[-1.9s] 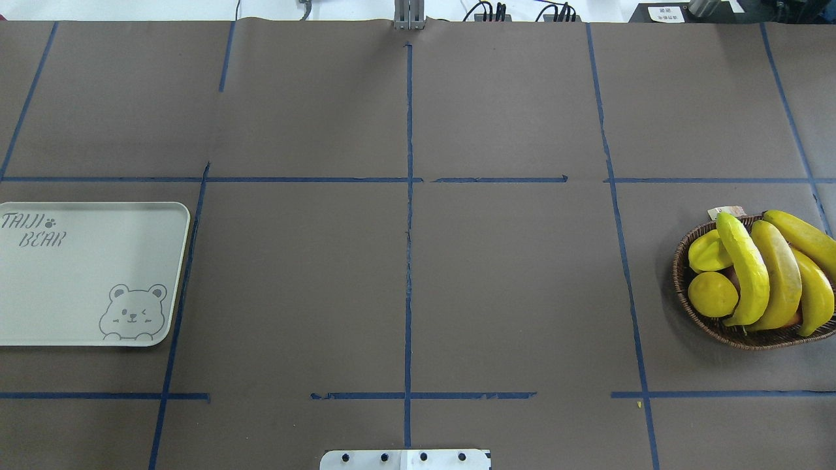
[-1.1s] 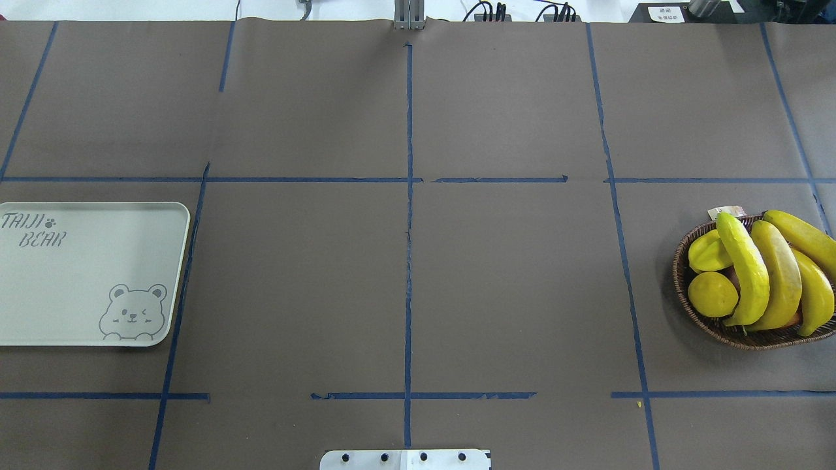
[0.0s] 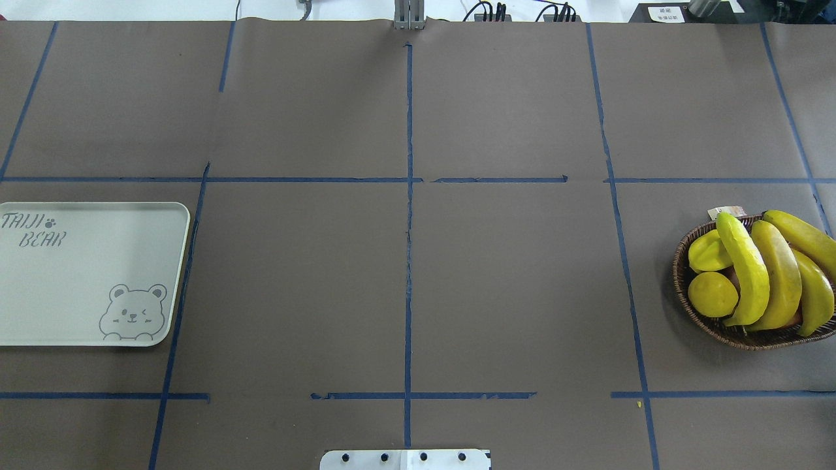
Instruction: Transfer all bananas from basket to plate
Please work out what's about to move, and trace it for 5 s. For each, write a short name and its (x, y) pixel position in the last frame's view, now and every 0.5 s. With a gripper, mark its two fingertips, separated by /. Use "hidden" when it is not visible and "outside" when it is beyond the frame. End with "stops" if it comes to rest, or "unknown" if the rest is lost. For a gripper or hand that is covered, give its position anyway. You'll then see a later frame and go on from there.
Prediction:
yellow banana: (806, 240) (806, 240) (806, 240) (806, 240) (810, 226) (814, 194) (800, 178) (704, 178) (613, 182) (523, 196) (439, 211)
robot's left gripper: outside outside outside outside outside outside outside outside outside/(29, 184) (119, 175)/(154, 170) (233, 178)/(273, 162)
robot's right gripper: (828, 280)/outside (830, 289)/outside (832, 293)/outside (832, 287)/outside outside outside (807, 231)/(823, 224) (680, 222)/(695, 219) (560, 229)/(576, 229) (477, 245)/(495, 246) (415, 258)/(434, 260)

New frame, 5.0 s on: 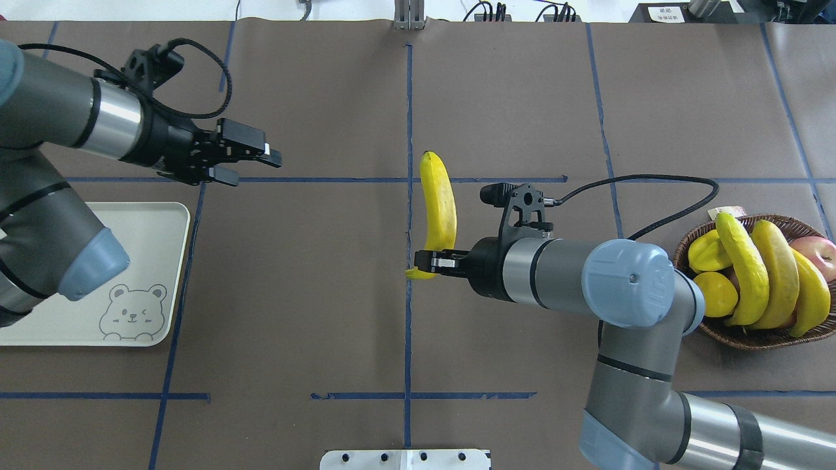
yellow banana: (438, 211) (406, 212) (383, 215) (377, 222) (376, 222) (377, 222) (377, 222) (368, 224) (278, 232) (187, 231) (95, 230)
robot's left gripper: (235, 179)/(275, 162) (322, 199)/(362, 178) (355, 216)/(397, 198) (372, 218)/(405, 204) (377, 217)/(402, 206) (383, 214)/(397, 208) (382, 214)/(396, 208) (368, 216)/(382, 210) (289, 219)/(305, 212) (183, 227)/(200, 220) (73, 222)/(94, 219)
robot's right gripper: (414, 258)/(432, 260) (371, 256)/(390, 258) (353, 260)/(373, 262) (346, 267)/(367, 268) (346, 267)/(366, 268) (348, 267)/(368, 269) (340, 267)/(385, 271) (352, 270)/(403, 274) (427, 271)/(474, 276) (508, 239)/(559, 244) (604, 232)/(656, 227)

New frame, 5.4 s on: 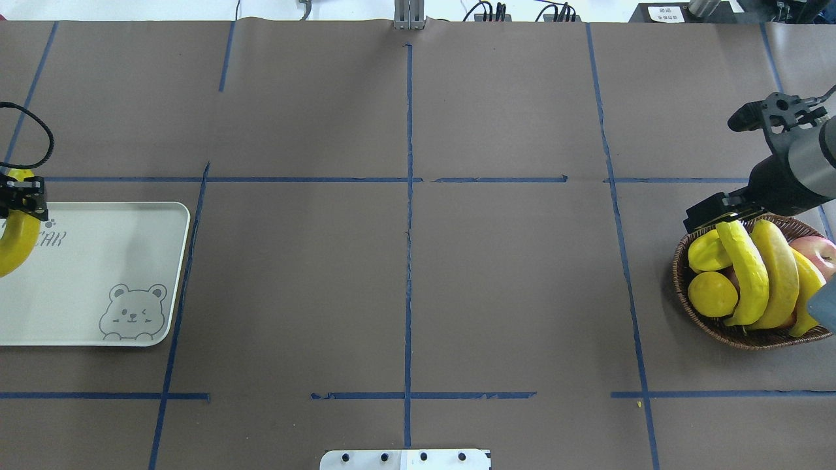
yellow banana: (17, 228) (12, 242) (8, 253) stops
bright yellow banana: (745, 268) (745, 268) (745, 268) (745, 268) (745, 268) (745, 268) (745, 268) (745, 268) (743, 269) (731, 265) (704, 250)
robot's left gripper: (24, 219)/(45, 216) (17, 231)/(34, 227) (1, 245)/(23, 240) outside/(23, 223) outside/(26, 214) outside/(32, 206) outside/(31, 207) outside/(30, 207) outside/(30, 208) outside/(30, 207) (0, 198)/(43, 195)
robot's right gripper: (681, 228)/(732, 217) (702, 228)/(752, 216) (703, 228)/(754, 216) (707, 231)/(759, 219) (735, 250)/(786, 239) (726, 274)/(775, 267) (723, 284)/(765, 277) (725, 288)/(761, 282) (726, 287)/(749, 283) (725, 282)/(746, 279) (709, 267)/(728, 264)

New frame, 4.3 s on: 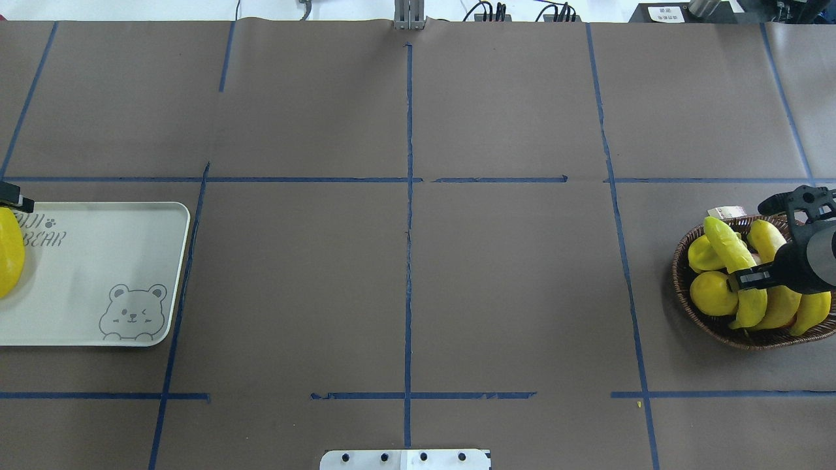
bright yellow banana: (741, 270) (714, 256) (688, 241) (628, 237) (535, 243) (441, 249) (372, 248) (355, 247) (357, 244) (346, 241) (335, 237)
robot's left gripper: outside/(30, 208) outside/(35, 202) (35, 179)/(73, 178) (122, 163)/(157, 152) (220, 154)/(255, 132) (292, 167)/(329, 140) (330, 193)/(369, 168) (350, 217)/(388, 196) (362, 218)/(386, 205) (362, 216)/(378, 208) (353, 215)/(368, 206)
robot's right gripper: (726, 286)/(747, 282) (721, 275)/(741, 272) (673, 249)/(691, 248) (578, 244)/(592, 246) (472, 253)/(487, 256) (392, 264)/(409, 267) (352, 260)/(371, 263) (336, 256)/(356, 259) (337, 256)/(357, 260) (337, 255)/(357, 260) (327, 248)/(376, 262)

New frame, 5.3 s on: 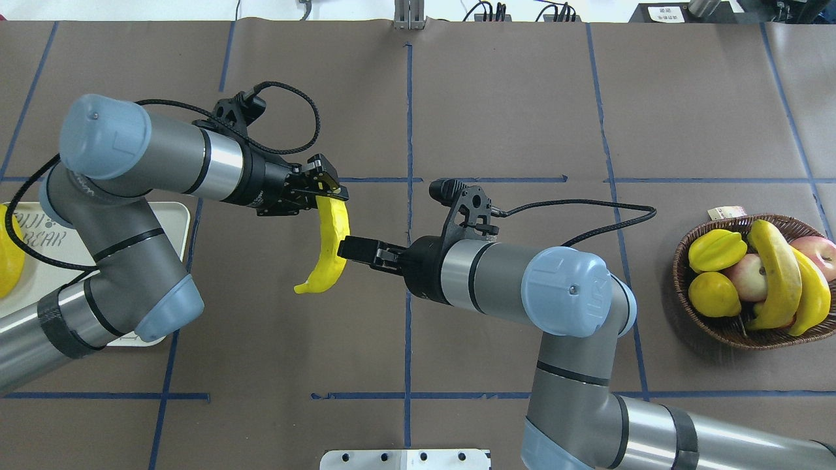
bright yellow banana: (329, 235) (240, 239) (151, 243) (77, 247) (60, 250) (43, 252) stops
robot's left gripper: (331, 205)/(346, 196) (259, 185)/(275, 176) (156, 206)/(176, 196) (58, 209)/(78, 199) (39, 211)/(55, 200) (27, 224)/(43, 213) (21, 225)/(47, 207) (25, 206)/(65, 173) (93, 205)/(134, 175) (113, 213)/(154, 186) (117, 214)/(158, 187)
robot's right gripper: (336, 248)/(384, 262) (369, 240)/(420, 256) (444, 224)/(501, 243) (537, 223)/(596, 229) (571, 224)/(629, 229) (572, 224)/(631, 228) (576, 224)/(634, 228) (612, 235)/(671, 237) (697, 259)/(757, 252) (745, 269)/(804, 265) (752, 276)/(809, 279)

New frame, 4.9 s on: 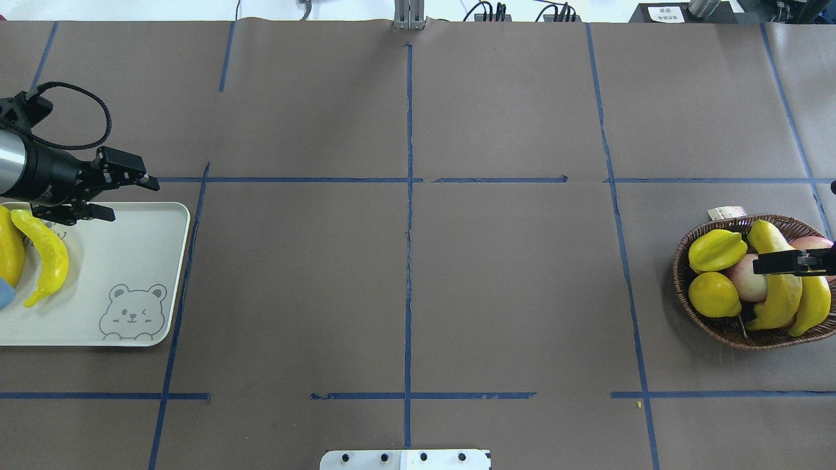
thick dull yellow banana: (777, 275) (777, 275) (776, 275) (776, 274) (773, 272) (771, 270) (764, 256) (748, 227) (687, 197) (609, 195) (503, 211)
robot's left gripper: (116, 214)/(157, 186) (118, 215)/(160, 188) (121, 219)/(163, 192) (124, 223)/(165, 196) (124, 223)/(165, 196) (124, 223)/(166, 196) (124, 224)/(166, 197) (141, 225)/(182, 198) (197, 220)/(238, 195) (254, 208)/(295, 183) (297, 207)/(338, 181)
robot's right gripper: (753, 271)/(810, 273) (753, 293)/(808, 295) (749, 298)/(794, 299) (752, 304)/(786, 304) (751, 308)/(784, 308) (752, 306)/(774, 306) (763, 298)/(787, 298) (748, 270)/(773, 269) (666, 237)/(689, 238) (561, 236)/(581, 239) (461, 257)/(481, 259)

